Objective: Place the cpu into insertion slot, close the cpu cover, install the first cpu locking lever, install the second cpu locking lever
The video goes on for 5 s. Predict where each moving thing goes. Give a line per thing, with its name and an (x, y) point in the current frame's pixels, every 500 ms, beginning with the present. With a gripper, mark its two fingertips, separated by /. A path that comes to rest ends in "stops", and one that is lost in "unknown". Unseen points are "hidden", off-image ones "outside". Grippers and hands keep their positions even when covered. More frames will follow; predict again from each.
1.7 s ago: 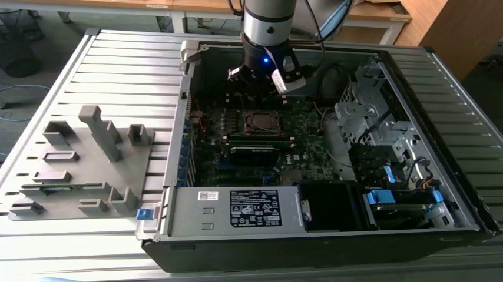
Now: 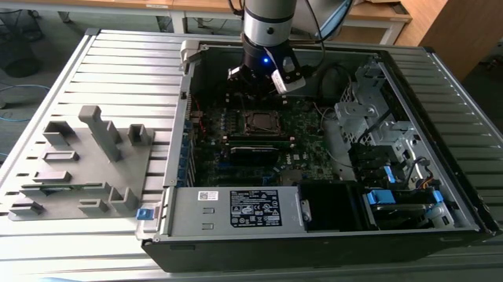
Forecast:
gripper: (259, 106)/(259, 106) (259, 106)/(259, 106) (259, 104)/(259, 104) (259, 103)/(258, 103) (259, 103)/(258, 103) (258, 103)/(258, 103) (257, 103)/(256, 103) (255, 103)/(255, 103) (254, 103)/(253, 103) (250, 104)/(250, 104) (246, 104)/(246, 104)

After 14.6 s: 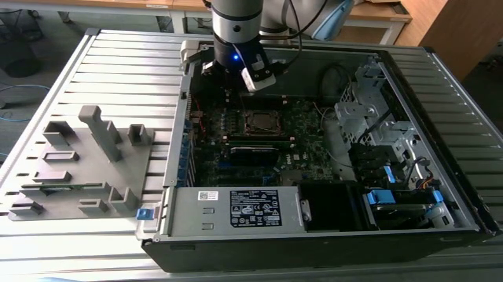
gripper: (237, 100)/(237, 100) (237, 97)/(237, 97) (237, 96)/(237, 96) (237, 95)/(237, 95) (236, 95)/(236, 95) (236, 94)/(236, 94) (237, 94)/(237, 94) (239, 94)/(239, 94) (242, 94)/(242, 93) (244, 93)/(244, 93) (247, 94)/(246, 94)

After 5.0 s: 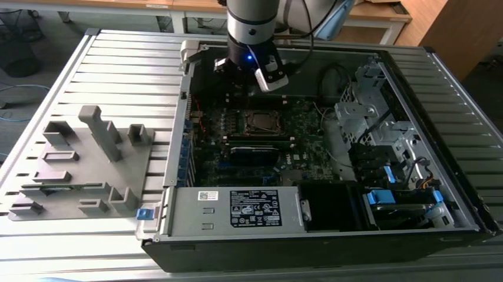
metal CPU locking lever: (248, 100) (254, 102) (259, 103) stops

